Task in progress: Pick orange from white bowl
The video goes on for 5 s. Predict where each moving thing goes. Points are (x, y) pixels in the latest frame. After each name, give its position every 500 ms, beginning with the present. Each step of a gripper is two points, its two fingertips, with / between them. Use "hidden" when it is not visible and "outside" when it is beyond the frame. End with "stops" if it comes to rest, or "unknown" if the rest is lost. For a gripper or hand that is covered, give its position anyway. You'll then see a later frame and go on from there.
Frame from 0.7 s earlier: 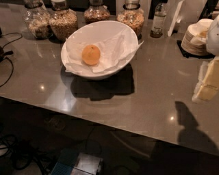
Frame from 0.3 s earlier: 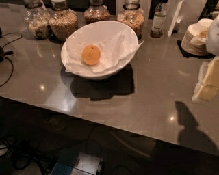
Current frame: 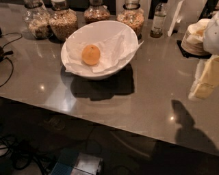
robot gripper with yellow fingers: (193, 98)/(189, 39) (170, 81)/(165, 25) (146, 61)/(140, 10) (121, 43)/(115, 0) (94, 31)/(91, 0) (92, 33)/(91, 1) (91, 42)/(96, 5) (88, 43)/(94, 16) (85, 43)/(91, 26) (85, 51)/(92, 33) (83, 56)/(93, 35)

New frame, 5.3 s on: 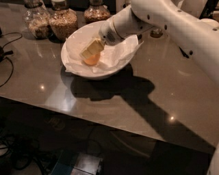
orange: (91, 55) (91, 55) (91, 55) (91, 55) (90, 55) (90, 56) (90, 56) (92, 49) (89, 33) (109, 24) (120, 26)
robot gripper with yellow fingers: (82, 57)/(92, 37) (84, 61)/(93, 41) (86, 64)/(94, 45) (84, 64)/(91, 46) (83, 64)/(89, 48) (83, 63)/(88, 50) (83, 64)/(89, 51) (84, 57)/(90, 43) (78, 44)/(86, 26) (98, 39)/(107, 12) (109, 44)/(116, 11)

